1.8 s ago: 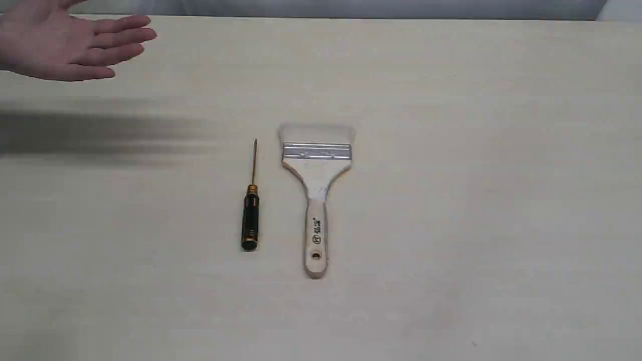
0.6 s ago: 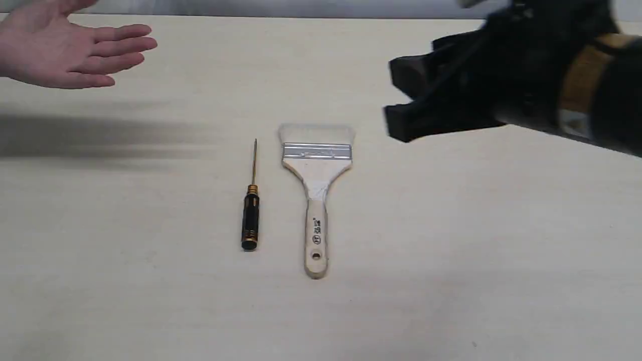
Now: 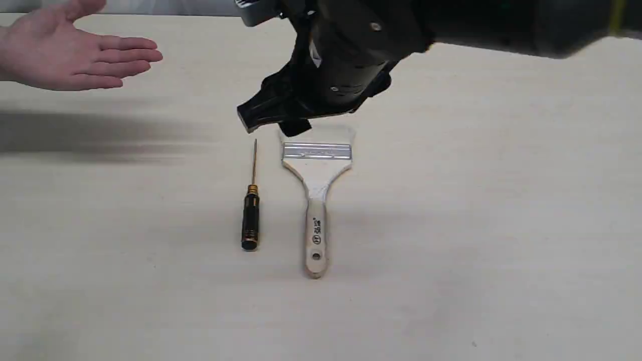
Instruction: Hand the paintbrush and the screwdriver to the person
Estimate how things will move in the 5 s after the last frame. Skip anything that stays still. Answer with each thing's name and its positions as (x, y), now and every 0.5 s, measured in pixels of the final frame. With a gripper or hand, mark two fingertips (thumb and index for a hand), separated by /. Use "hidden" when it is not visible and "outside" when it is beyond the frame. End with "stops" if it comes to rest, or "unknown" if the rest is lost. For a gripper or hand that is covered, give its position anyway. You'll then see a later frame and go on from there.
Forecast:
wide paintbrush with wooden handle: (316, 195) (316, 195) (316, 195) (298, 164) (280, 134) (117, 30) (107, 89) hidden hidden hidden hidden
black and gold screwdriver: (252, 201) (252, 201) (252, 201) (252, 201) (252, 201) (252, 201) (252, 201) (252, 201) (252, 201) (252, 201) (202, 146)
person's hand: (104, 2)/(156, 45) (107, 3)/(157, 51) (114, 4)/(166, 49) (118, 19)/(167, 66) (122, 33)/(169, 83) (135, 25)/(197, 83) (130, 55)/(182, 104) (127, 37)/(186, 79) (124, 18)/(190, 53) (120, 0)/(194, 27) (127, 10)/(192, 46)
robot's right gripper: (286, 123)/(339, 97) (293, 183)/(339, 173) (294, 209)/(336, 201) (303, 195)/(324, 192) (274, 135)/(297, 129) (100, 37)/(129, 31) (111, 101)/(157, 84) (227, 46)/(277, 27) (230, 150)/(274, 134) (227, 196)/(266, 182) (248, 211)/(263, 205)

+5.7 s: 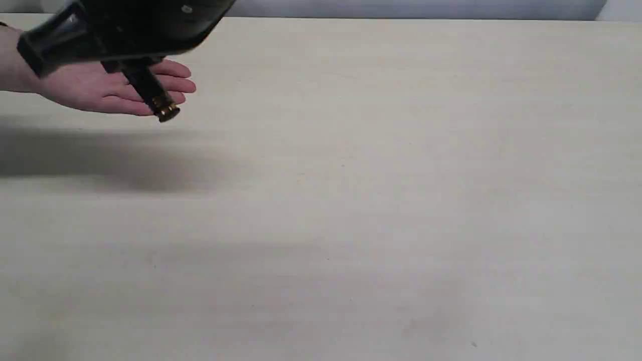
robot's right gripper: (102, 64)/(126, 54) (107, 98)/(124, 88) (123, 45)/(162, 28) outside (548, 49)/(554, 46) outside outside outside outside outside outside

